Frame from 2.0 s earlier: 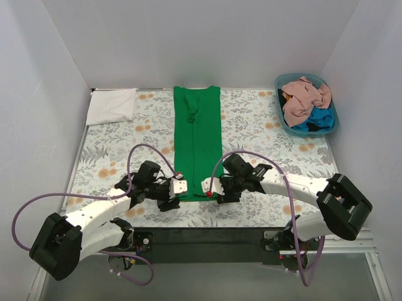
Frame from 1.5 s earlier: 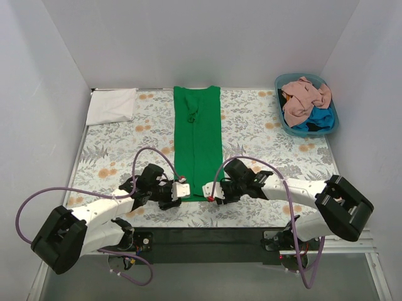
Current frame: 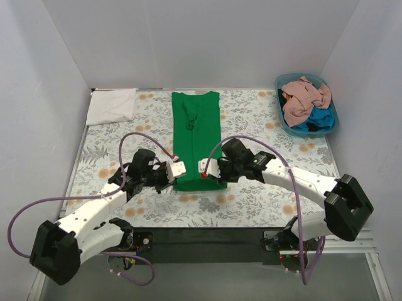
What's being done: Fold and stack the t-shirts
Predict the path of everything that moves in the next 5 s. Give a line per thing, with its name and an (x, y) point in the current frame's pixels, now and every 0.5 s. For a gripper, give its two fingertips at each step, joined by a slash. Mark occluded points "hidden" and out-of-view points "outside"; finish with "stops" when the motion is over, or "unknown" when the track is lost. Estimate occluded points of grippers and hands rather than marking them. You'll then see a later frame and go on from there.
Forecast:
green t-shirt: (197, 142) (197, 131) (196, 129) (196, 128) (196, 128) (197, 135) (198, 148) (199, 159) (201, 163) (201, 180) (200, 202)
robot's left gripper: (177, 181)/(177, 183) (175, 135)/(175, 137) (170, 119)/(177, 129) (169, 135)/(173, 142) (174, 160)/(178, 171) (177, 160)/(178, 162) (177, 151)/(178, 153) (173, 187)/(173, 189) (180, 149)/(180, 151) (179, 150)/(180, 151) (176, 180)/(177, 188)
robot's right gripper: (220, 176)/(220, 176) (217, 140)/(217, 140) (213, 133)/(215, 117) (219, 137)/(220, 129) (216, 168)/(215, 160) (214, 159)/(214, 159) (216, 153)/(216, 153) (223, 188)/(223, 188) (224, 152)/(224, 152) (219, 147)/(219, 147) (225, 188)/(225, 181)

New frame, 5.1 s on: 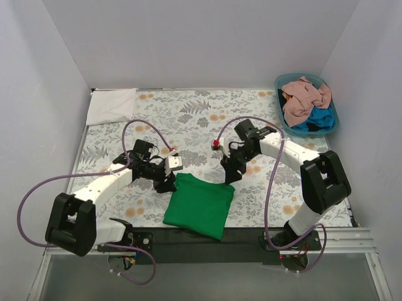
green t-shirt: (200, 206) (200, 206) (200, 206) (200, 206) (200, 206) (200, 206) (201, 204) (201, 202) (201, 199) (202, 191) (202, 183)
robot's left gripper: (176, 180)/(177, 190) (199, 174)/(199, 185) (207, 185)/(205, 195) (207, 189)/(207, 190) (210, 186)/(209, 188) (209, 183)/(209, 185) (209, 177)/(209, 179) (207, 179)/(207, 181) (206, 178)/(206, 180) (207, 162)/(207, 166) (190, 142)/(195, 148)
robot's right gripper: (225, 183)/(226, 176) (211, 177)/(212, 177) (209, 180)/(209, 180) (208, 183)/(208, 183) (204, 185)/(204, 185) (203, 190)/(203, 190) (203, 190)/(203, 190) (202, 184)/(202, 184) (203, 172)/(205, 169) (220, 134)/(224, 130) (221, 152)/(222, 151)

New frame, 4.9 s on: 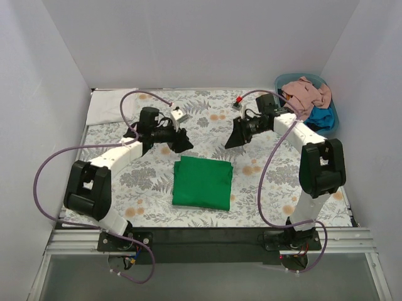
green t-shirt: (202, 183) (202, 183) (197, 174) (195, 171) (194, 167) (194, 165) (195, 165) stops
robot's left gripper: (190, 140)/(194, 147) (188, 165)/(193, 163) (180, 146)/(186, 145) (180, 176)/(186, 172) (185, 167)/(189, 166) (179, 184)/(182, 180) (150, 145)/(156, 141) (127, 154)/(135, 139) (127, 160)/(136, 146) (137, 167)/(145, 154) (158, 171)/(167, 156)
robot's right gripper: (224, 147)/(226, 145) (218, 163)/(220, 163) (220, 137)/(224, 134) (208, 177)/(211, 178) (201, 168)/(203, 166) (209, 186)/(210, 186) (192, 160)/(196, 153) (171, 187)/(174, 177) (169, 190)/(171, 181) (171, 184)/(171, 184) (170, 172)/(170, 172)

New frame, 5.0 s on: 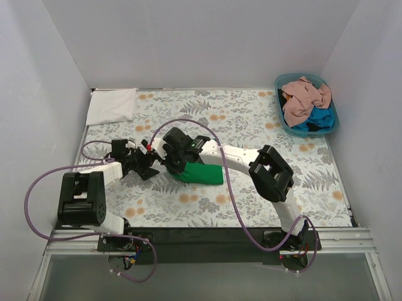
green t-shirt: (196, 162) (193, 161) (190, 161) (184, 156) (161, 125) (135, 101) (133, 96) (132, 92) (130, 90) (125, 92) (122, 98)
robot's left gripper: (158, 171)/(167, 156) (171, 165)/(179, 151) (174, 159)/(177, 152) (170, 150)/(171, 149) (150, 115)/(152, 114) (124, 89)/(126, 89) (125, 82)/(127, 82) (124, 77)/(126, 77) (120, 77)/(122, 77) (114, 80)/(116, 80) (109, 86)/(112, 86)
robot's right gripper: (170, 172)/(170, 172) (166, 163)/(166, 163) (164, 161)/(164, 161) (164, 165)/(171, 152) (197, 145)/(208, 132) (201, 151)/(212, 137) stops

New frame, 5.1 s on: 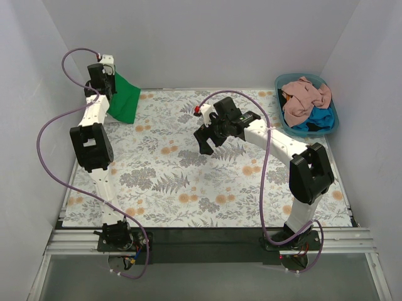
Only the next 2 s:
green t-shirt: (122, 98) (115, 104) (111, 105) stops
robot's left gripper: (108, 86)/(110, 86) (95, 88)/(108, 89) (82, 70)/(100, 71) (134, 90)/(153, 93) (149, 146)/(167, 147)
robot's right gripper: (201, 152)/(212, 139) (201, 154)/(212, 141) (205, 150)/(216, 137) (243, 136)/(258, 128) (258, 169)/(273, 164)

